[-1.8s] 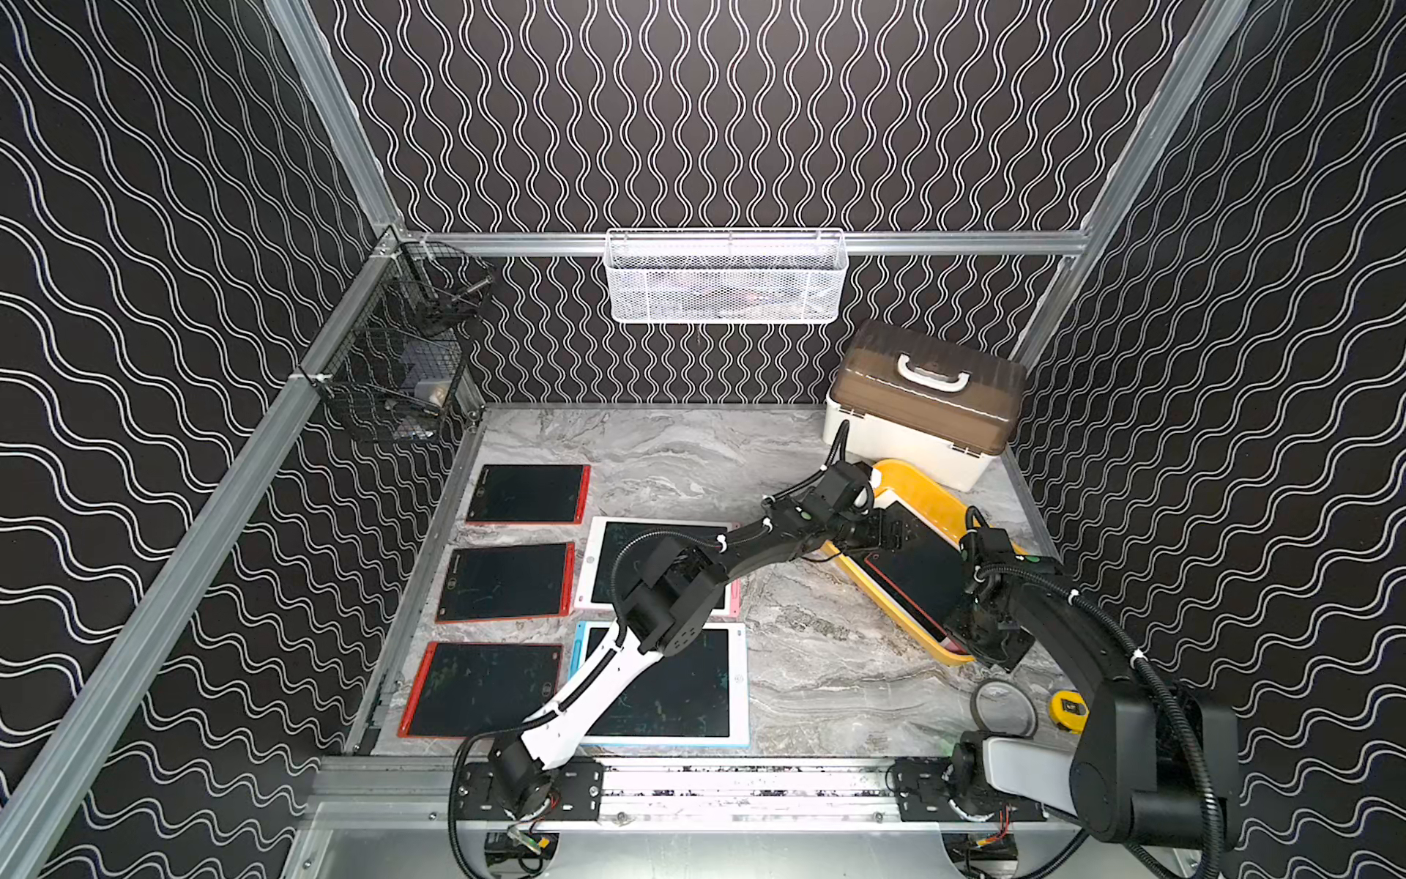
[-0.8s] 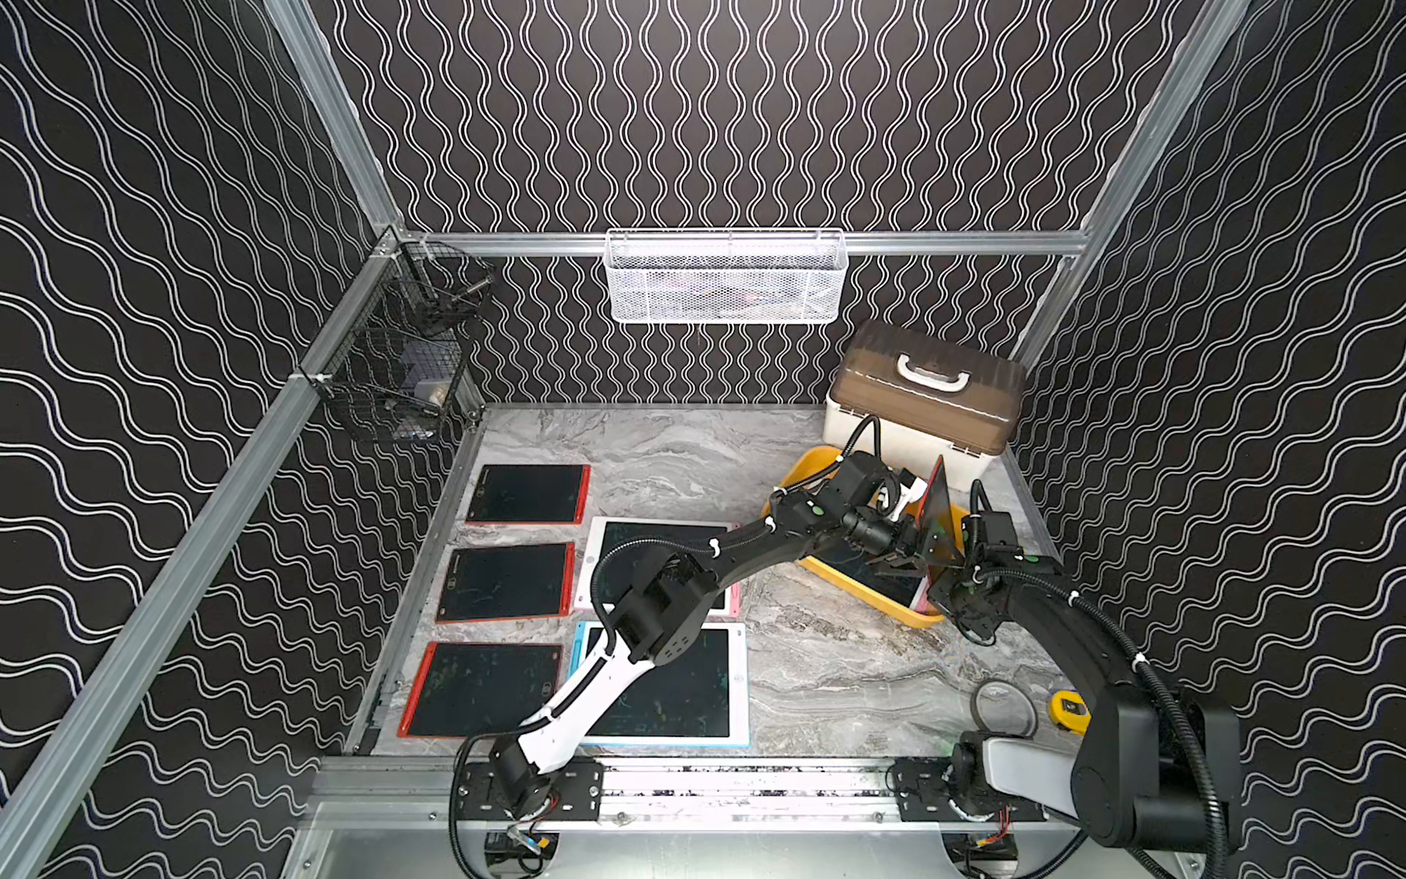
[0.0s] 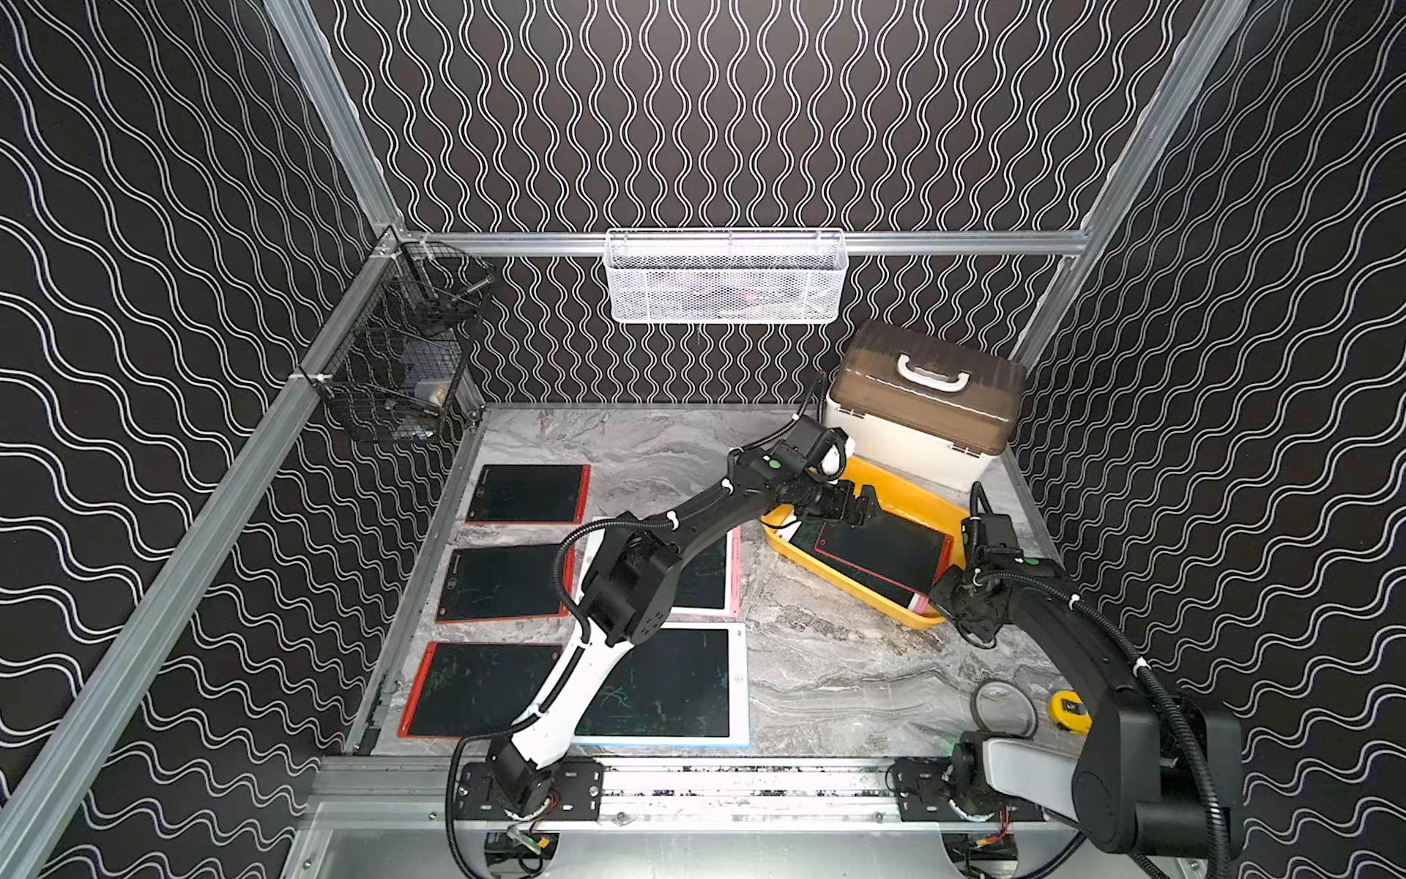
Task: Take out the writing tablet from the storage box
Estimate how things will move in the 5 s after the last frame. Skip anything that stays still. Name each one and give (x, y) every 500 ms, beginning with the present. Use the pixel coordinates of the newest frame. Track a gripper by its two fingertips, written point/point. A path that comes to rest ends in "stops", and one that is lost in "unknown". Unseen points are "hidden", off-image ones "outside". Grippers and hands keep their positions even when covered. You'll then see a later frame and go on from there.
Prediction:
robot's left gripper: (840, 514)/(884, 518) (813, 518)/(858, 530) (827, 532)/(872, 547) (863, 544)/(907, 545) (862, 521)/(904, 516) (814, 519)/(859, 530) (772, 497)/(817, 507) (762, 503)/(807, 514) (776, 513)/(821, 530) (785, 515)/(828, 535) (787, 514)/(832, 533)
robot's right gripper: (945, 610)/(952, 616) (944, 612)/(951, 617) (943, 612)/(949, 618) (943, 616)/(949, 621) (938, 604)/(956, 619) (945, 581)/(976, 606) (946, 589)/(958, 599) (952, 595)/(958, 601) (956, 605)/(961, 610) stops

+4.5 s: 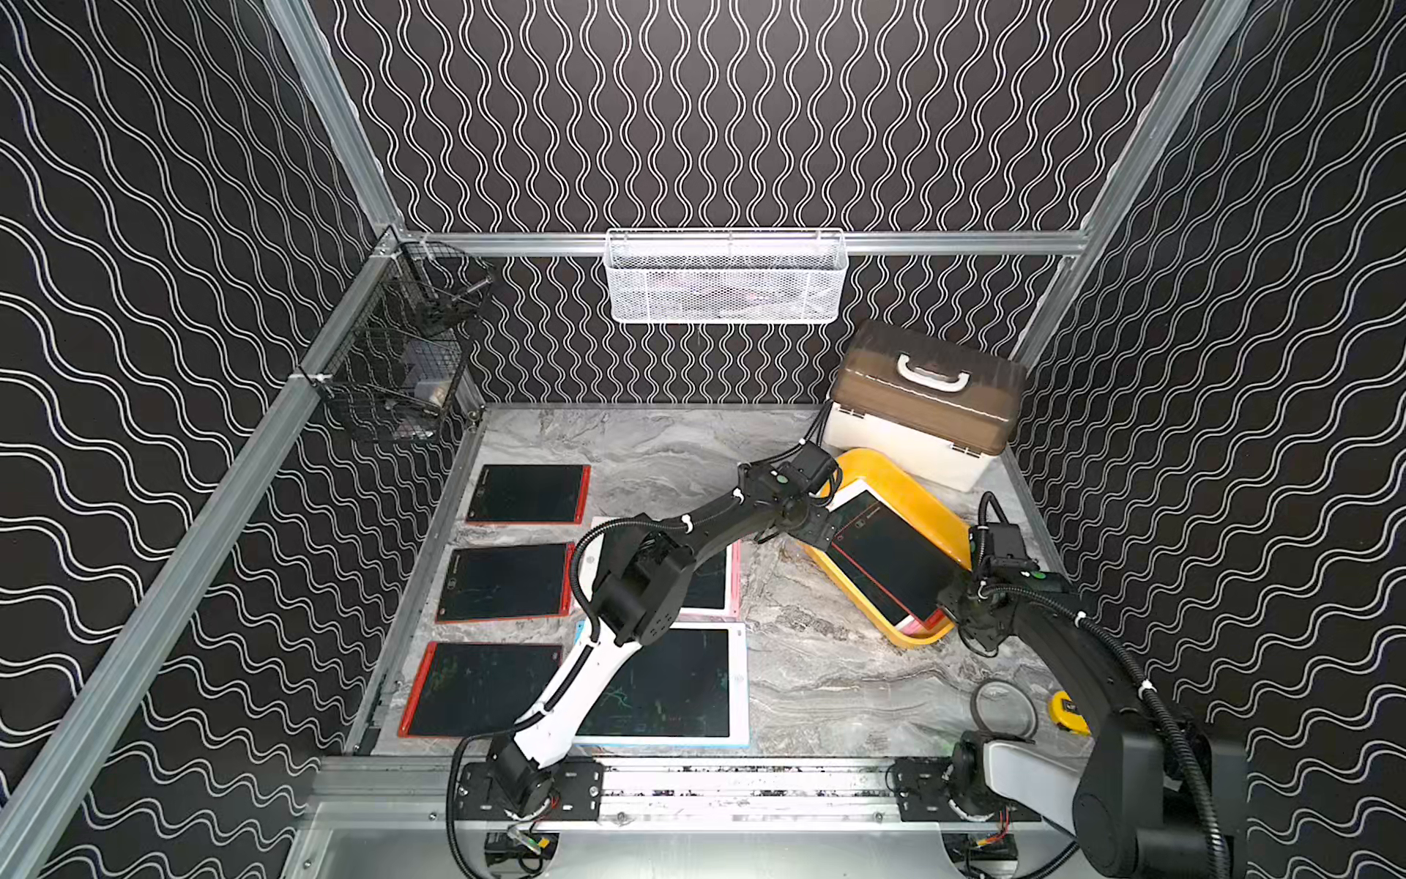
robot's left gripper: (785, 515)/(828, 535) (787, 514)/(832, 533) (773, 471)/(820, 495) (821, 509)/(865, 534) (825, 534)/(867, 559) (839, 544)/(884, 563) (873, 541)/(914, 531) (907, 551)/(942, 535) (852, 533)/(895, 530) (818, 520)/(862, 536) (839, 521)/(881, 538)

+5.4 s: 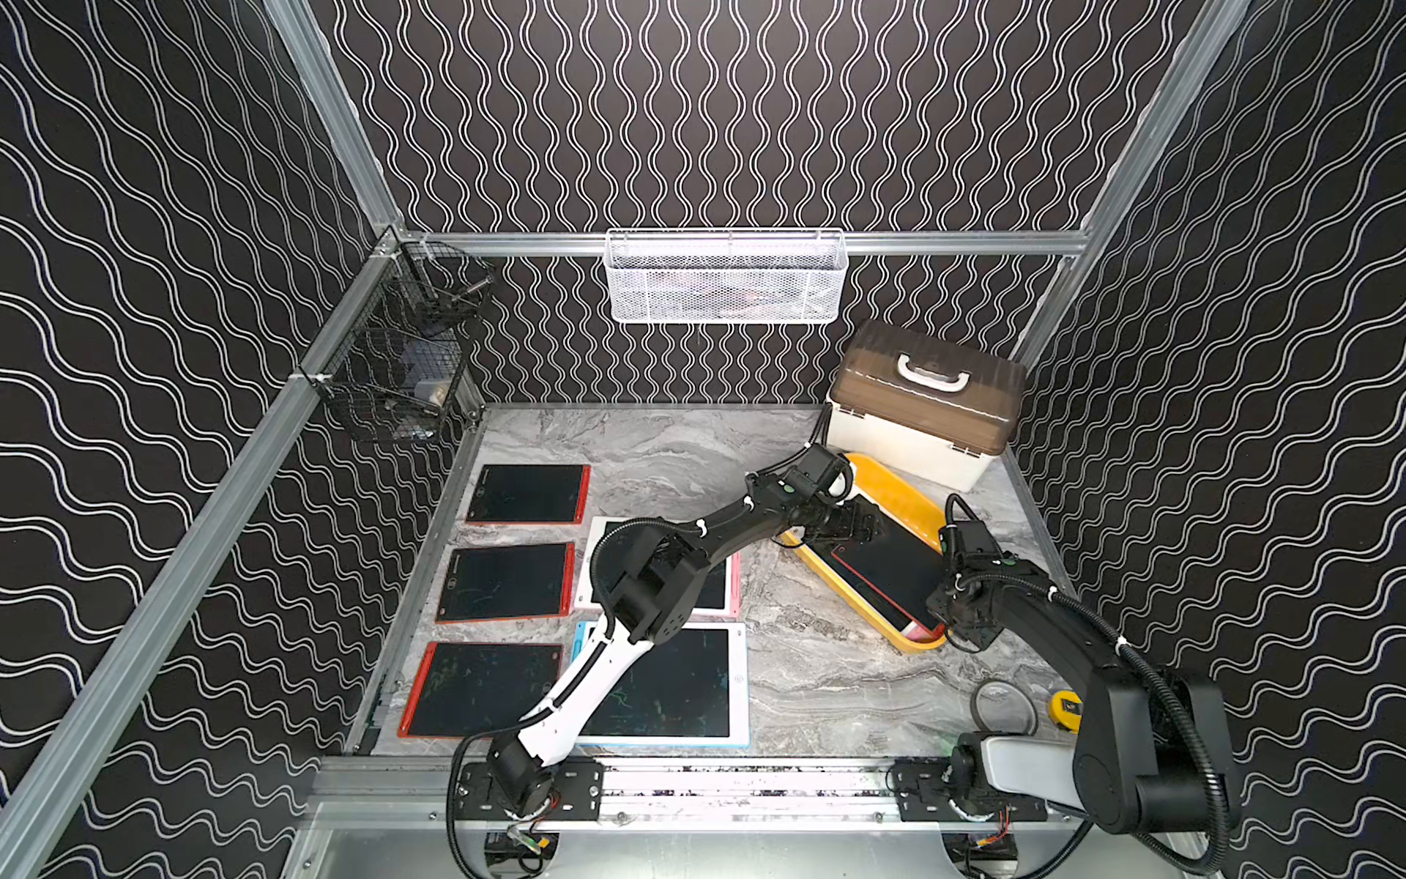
robot's left gripper: (850, 540)/(892, 539) (890, 557)/(921, 535) (838, 524)/(882, 528) (816, 541)/(860, 555) (840, 552)/(886, 561) (879, 561)/(919, 550) (838, 524)/(881, 524) (802, 514)/(845, 533) (806, 507)/(847, 528) (823, 507)/(863, 508) (854, 521)/(882, 498)

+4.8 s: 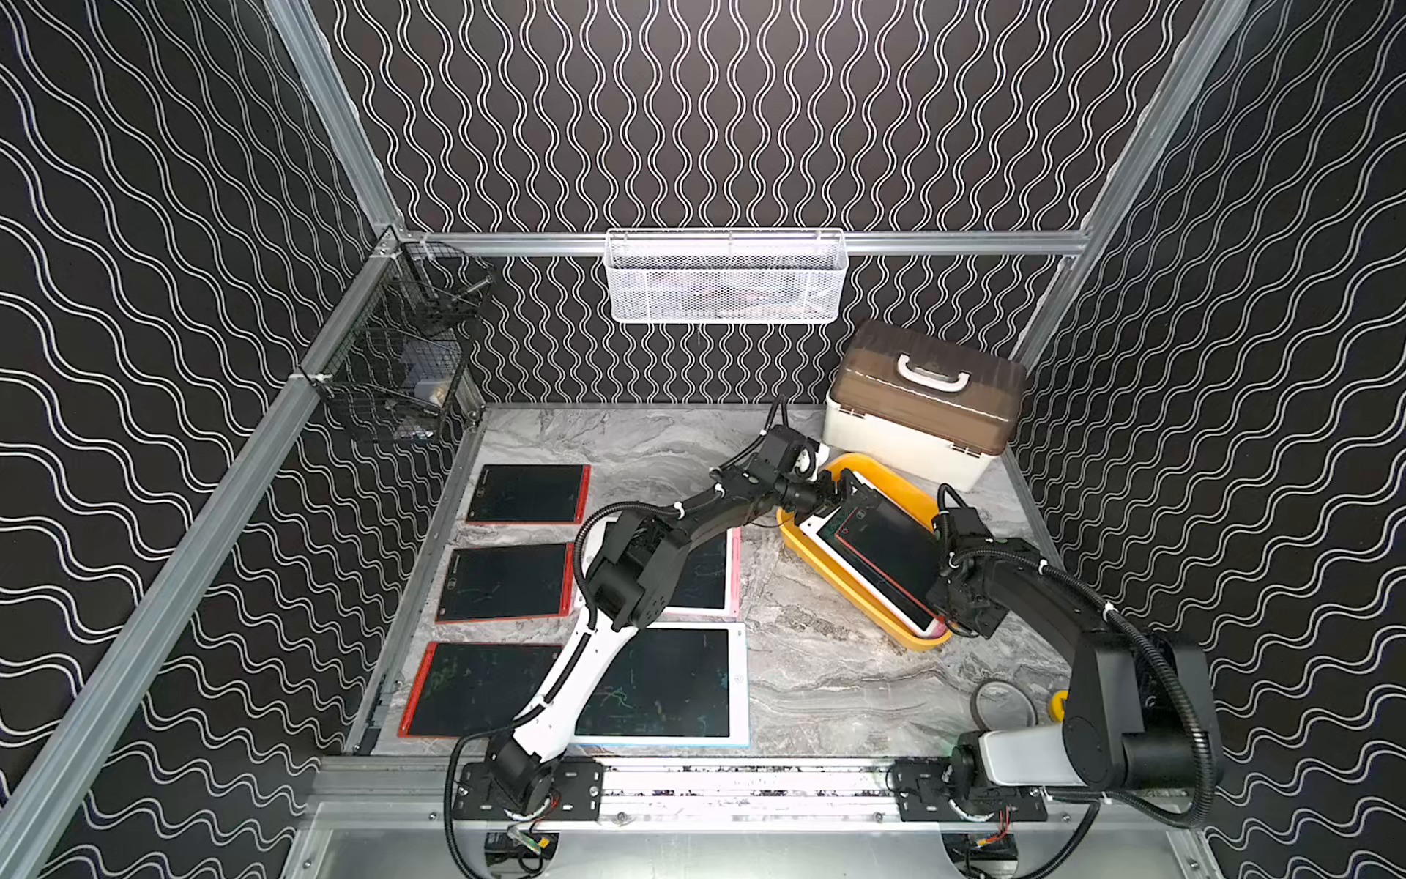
white and pink writing tablet: (877, 556) (869, 542) (862, 539) (861, 533) (835, 502) (806, 468) (724, 418) (704, 424) (699, 413) stops
robot's left gripper: (849, 525)/(879, 503) (841, 507)/(871, 491) (811, 520)/(846, 514) (808, 513)/(831, 513) (817, 491)/(819, 490) (770, 453)/(771, 452) (676, 405)/(677, 403) (643, 421)/(644, 419) stops
robot's right gripper: (959, 617)/(964, 620) (949, 603)/(954, 607) (946, 598)/(951, 602) (945, 597)/(950, 600) (947, 588)/(952, 592) (962, 585)/(970, 590) (962, 517)/(1003, 549) (851, 439)/(868, 466) (804, 415)/(805, 437) (782, 415)/(783, 434) (776, 409)/(776, 423)

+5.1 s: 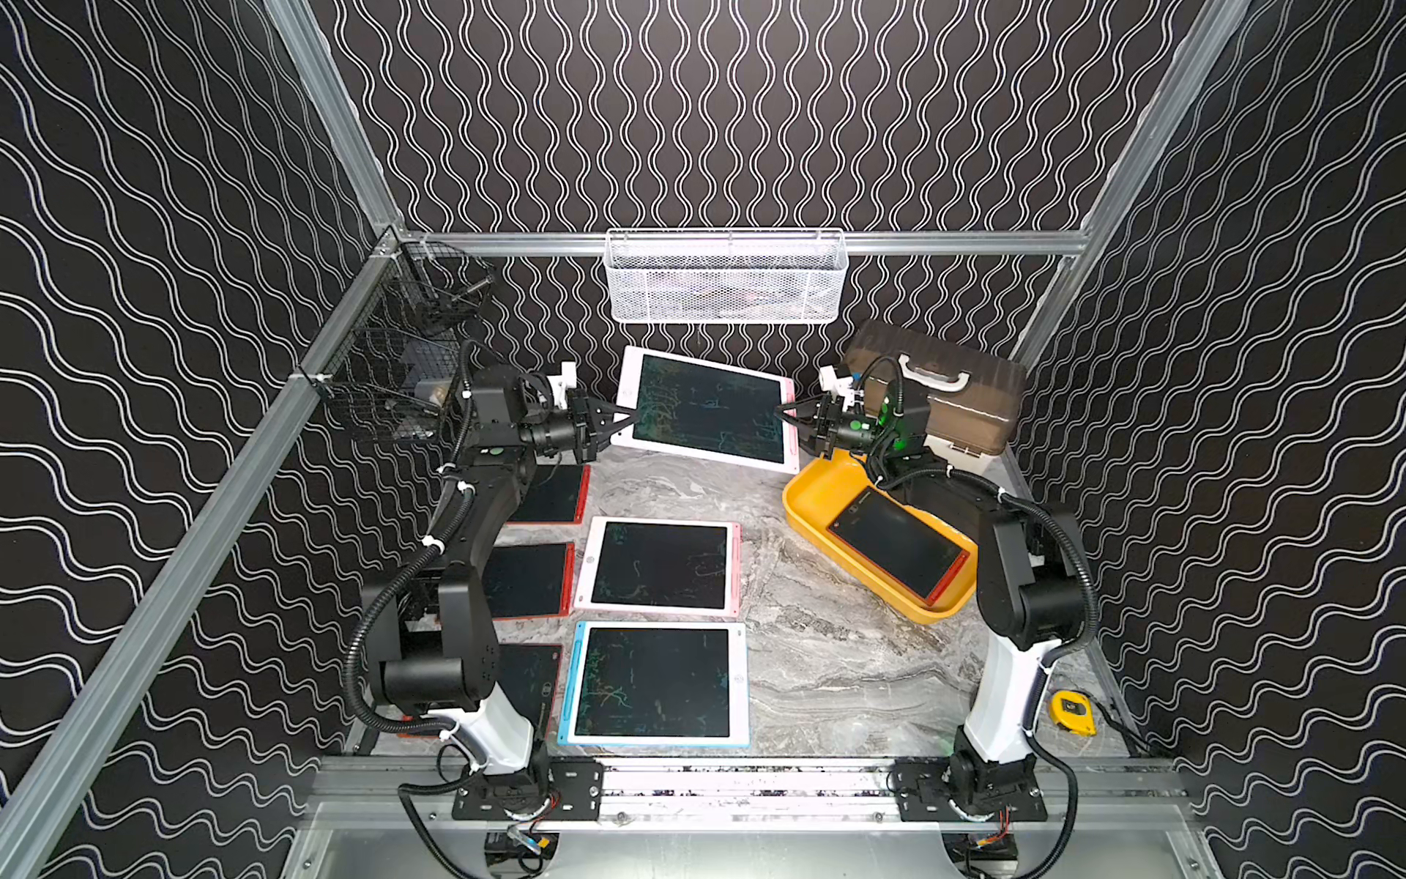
white and pink writing tablet: (707, 409) (712, 411) (712, 420) (721, 426) (719, 436) (688, 458) (673, 465) stops
robot's left gripper: (638, 416)/(639, 414) (643, 417)/(643, 415) (638, 426)/(645, 408) (603, 439)/(634, 412) (556, 419)/(602, 400) (550, 405)/(598, 389) (552, 407)/(600, 391) (553, 411)/(601, 396) (554, 414)/(602, 399) (557, 410)/(604, 395) (659, 406)/(706, 405)
robot's right gripper: (775, 410)/(775, 423) (772, 412)/(772, 418) (774, 416)/(774, 418) (779, 414)/(779, 416) (766, 420)/(767, 421) (731, 446)/(732, 448) (719, 454)/(720, 456) (711, 458)/(713, 460) (713, 453)/(723, 466) (725, 450)/(748, 464) (807, 405)/(846, 418)

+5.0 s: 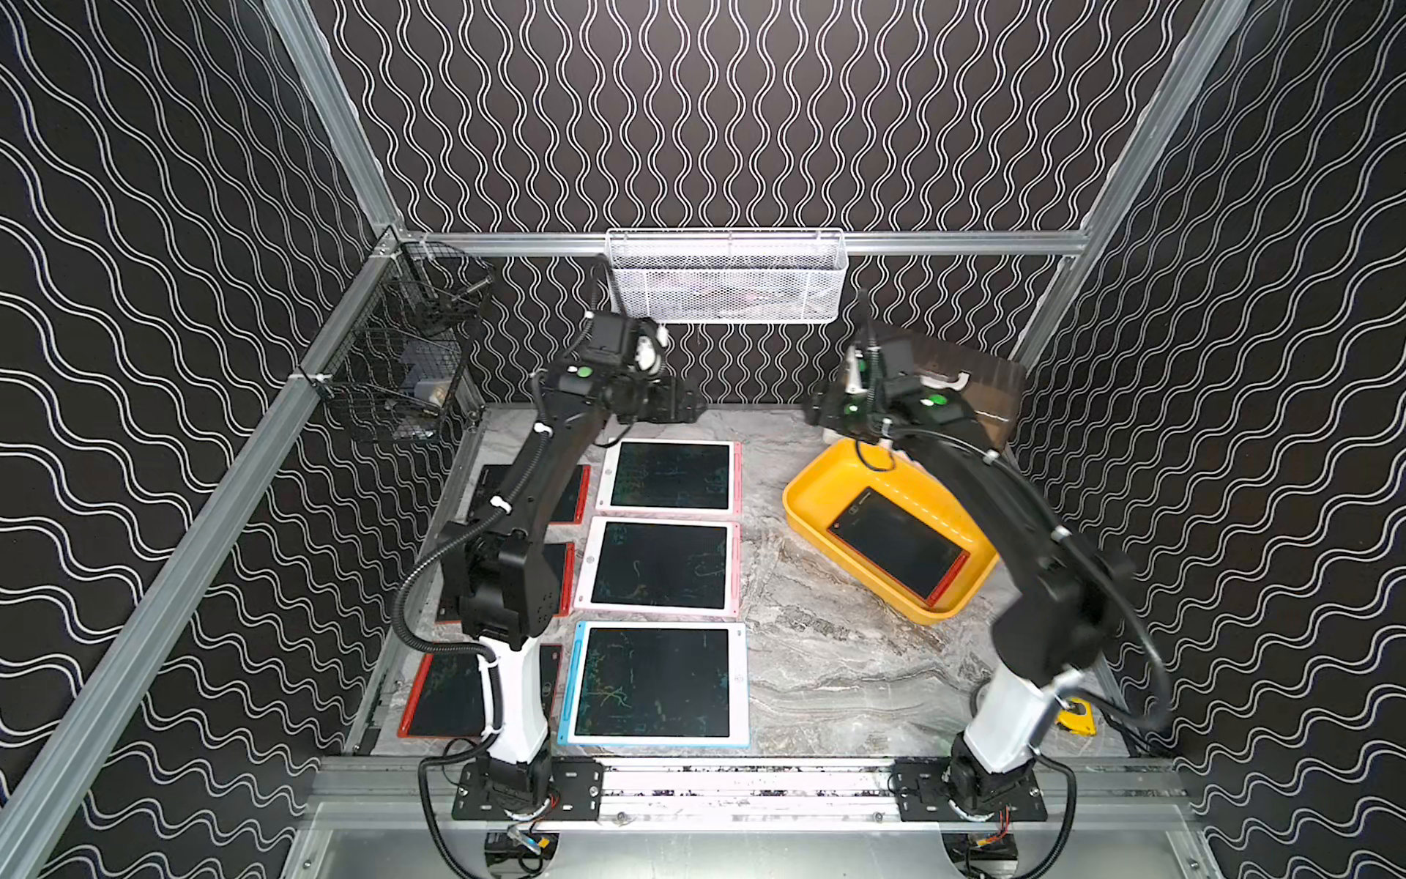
red-edged black writing tablet: (899, 545) (899, 545) (899, 545) (904, 556) (903, 569) (923, 571) (935, 566) (931, 565) (934, 565) (937, 563) (935, 551)
robot's left gripper: (659, 406)/(706, 404) (795, 482)/(841, 496) (814, 505)/(858, 527) (814, 508)/(857, 531) (820, 529)/(862, 553) (855, 563)/(898, 578) (886, 587)/(926, 586) (872, 562)/(911, 557) (877, 554)/(913, 551) stops
robot's right gripper: (807, 405)/(846, 418) (950, 546)/(1004, 579) (951, 600)/(993, 634) (961, 617)/(965, 621) (952, 640)/(957, 644) (954, 640)/(959, 643) (952, 630)/(956, 633) (968, 583)/(1004, 614) (997, 581)/(1035, 619) (979, 571)/(1005, 602) (979, 564)/(991, 580)

